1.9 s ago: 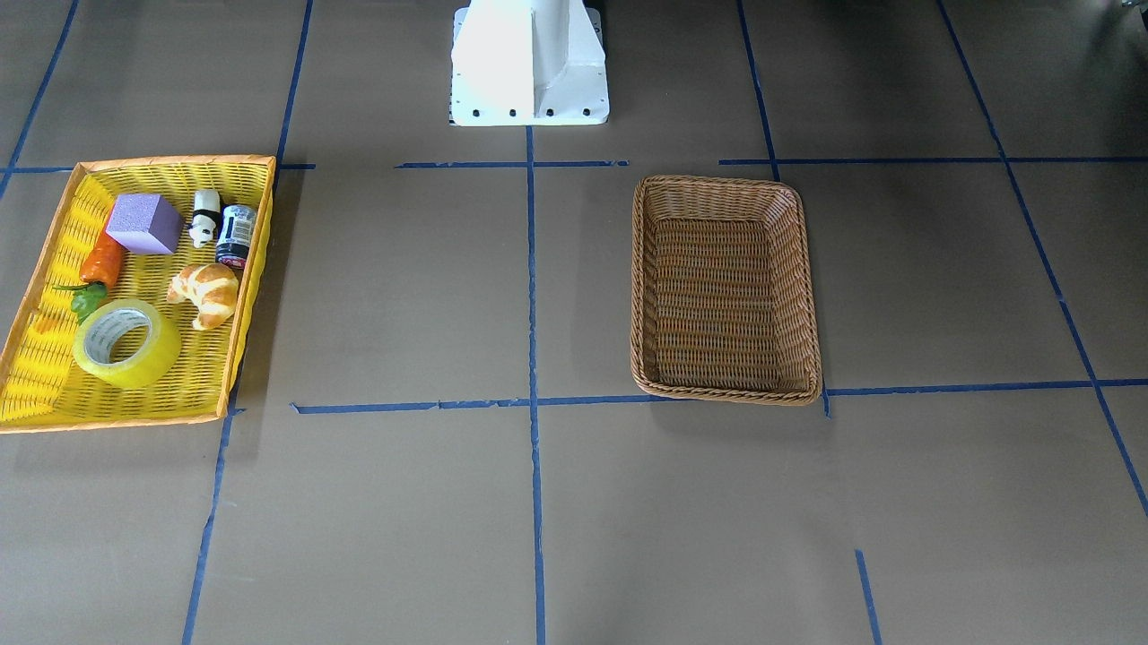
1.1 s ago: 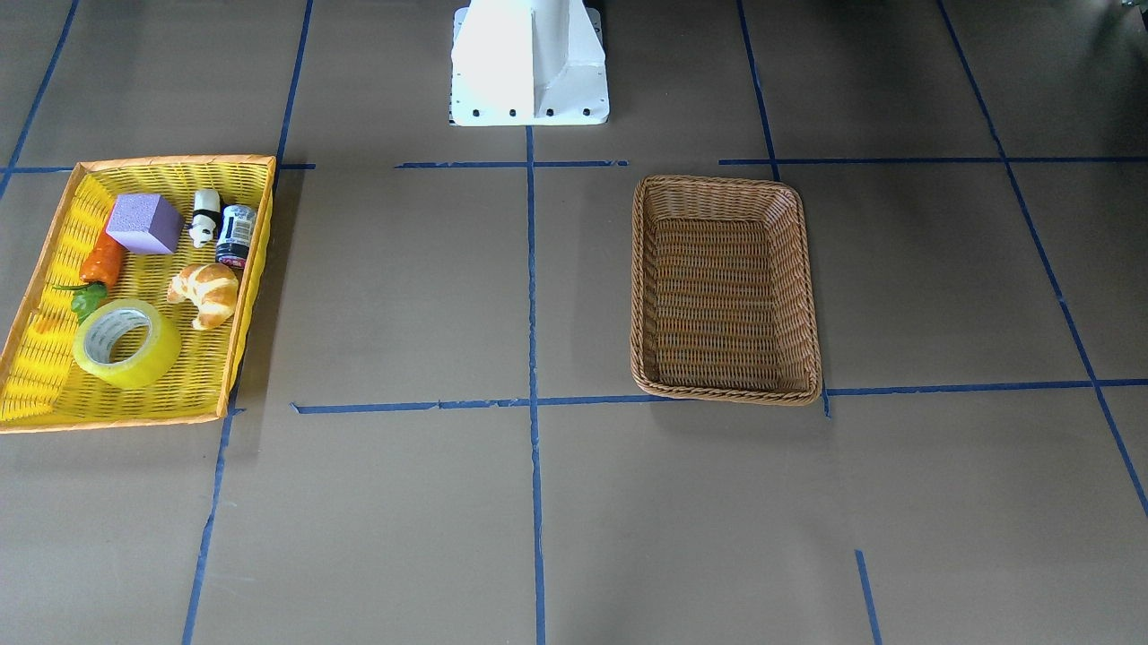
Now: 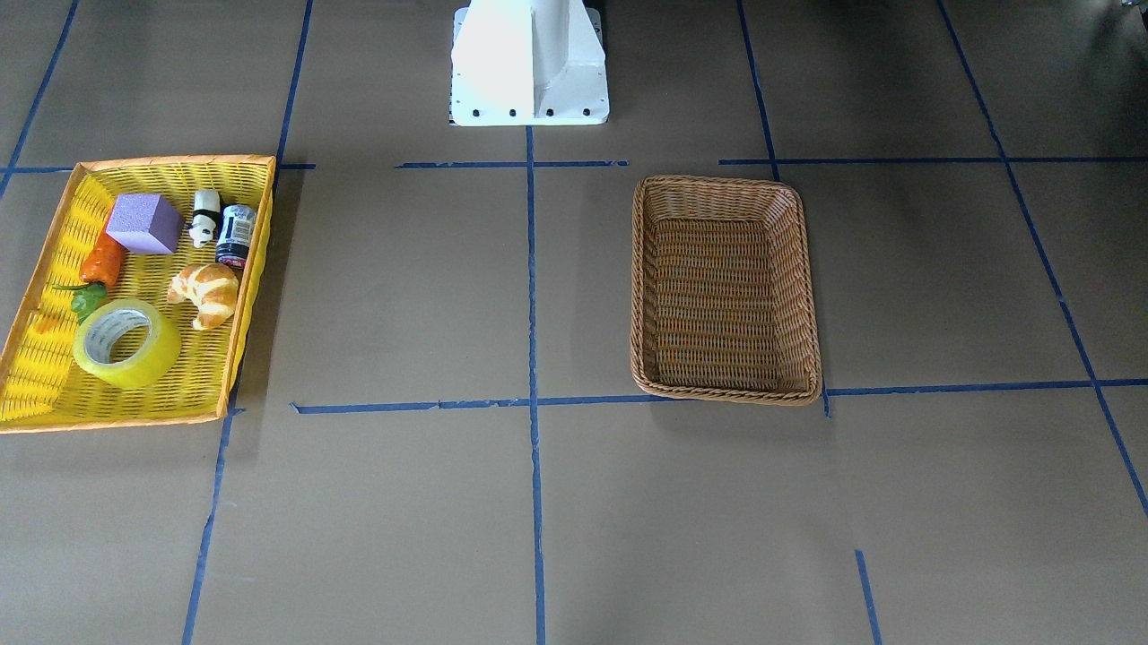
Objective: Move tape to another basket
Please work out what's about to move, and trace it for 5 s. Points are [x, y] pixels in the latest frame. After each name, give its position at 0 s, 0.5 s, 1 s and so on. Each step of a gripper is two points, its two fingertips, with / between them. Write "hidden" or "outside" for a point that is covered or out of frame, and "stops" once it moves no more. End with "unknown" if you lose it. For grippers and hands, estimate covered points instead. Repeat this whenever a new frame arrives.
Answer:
yellow tape roll: [126, 342] [126, 342] [126, 342] [129, 345] [133, 347] [147, 338] [224, 258] [300, 177] [370, 98] [397, 55] [420, 33]
robot's left gripper: outside outside outside outside outside outside [1140, 279]/[1084, 261] [889, 245]/[838, 226] [710, 182]/[668, 151] [635, 104]/[619, 54] [593, 50]/outside
robot's right gripper: outside [40, 316]/outside [107, 328]/[38, 347] [130, 347]/[69, 364] [117, 357]/[97, 362] [108, 332]/[96, 336] [181, 261]/[170, 264] [277, 186]/[269, 188] [363, 105]/[356, 111] [392, 56]/[388, 64] [440, 14]/[437, 24]

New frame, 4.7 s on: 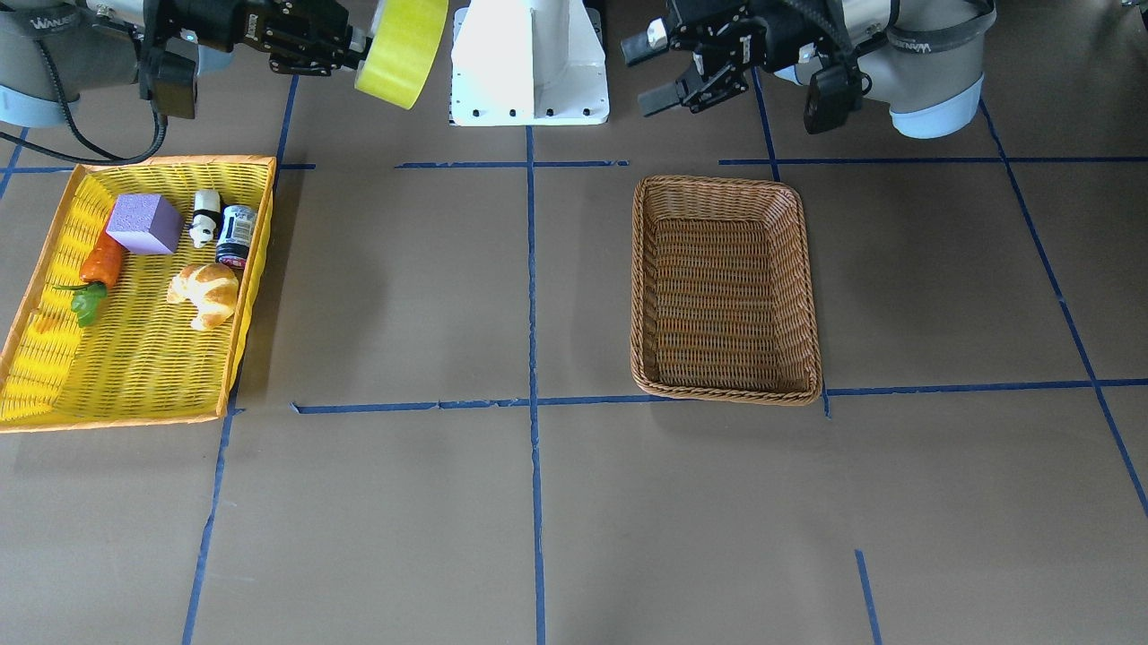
yellow tape roll: [404, 43] [433, 26] [462, 9] [479, 4] [492, 4] [500, 5] [508, 9] [529, 17] [550, 24] [577, 77] [619, 173]
robot's left gripper: [620, 78]/[614, 22] [579, 32]/outside [555, 5]/outside outside outside outside outside outside outside [573, 64]/[573, 64] [628, 209]/[628, 209]
robot's right gripper: [409, 37]/[405, 46] [449, 6]/[447, 17] [465, 0]/[464, 11] [478, 2]/[477, 12] outside/[492, 9] [498, 6]/[496, 15] [501, 9]/[499, 19] outside/[487, 38] [455, 7]/[451, 53] [323, 101]/[316, 139] [195, 202]/[172, 225]

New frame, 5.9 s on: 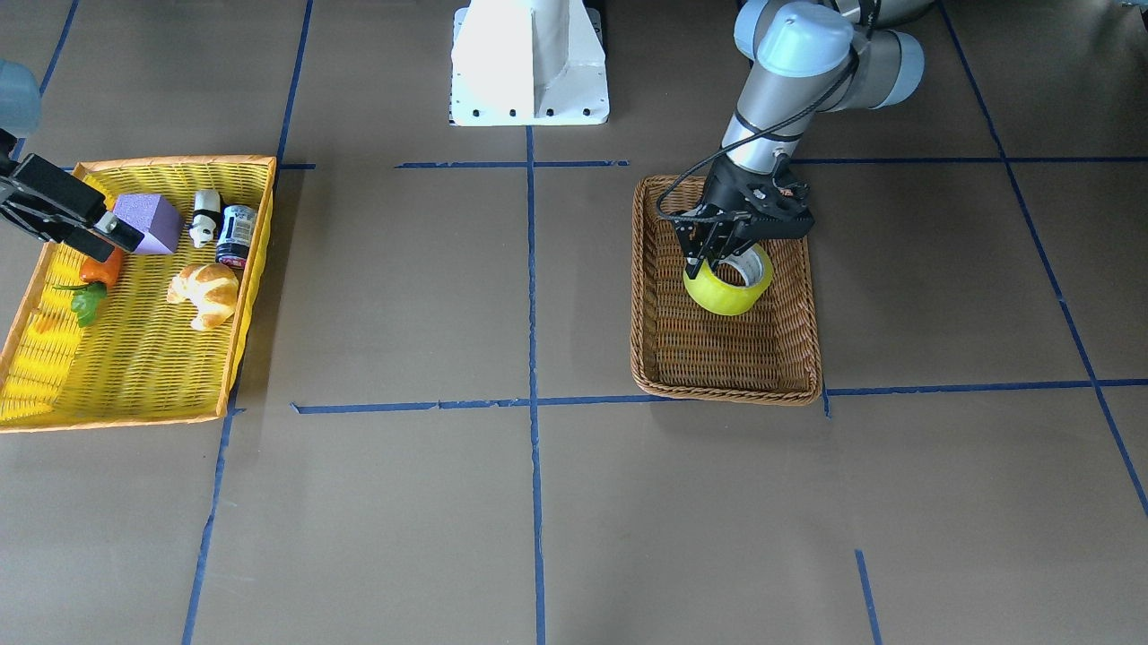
robot's left gripper: [701, 277]/[701, 277] [693, 278]/[693, 278] [708, 277]/[675, 279] [819, 240]/[748, 238] [1056, 218]/[970, 206] outside outside outside outside outside outside
robot's right gripper: [143, 249]/[113, 260] [151, 249]/[119, 260] [162, 252]/[129, 263] [134, 277]/[95, 283] outside outside outside outside outside outside outside

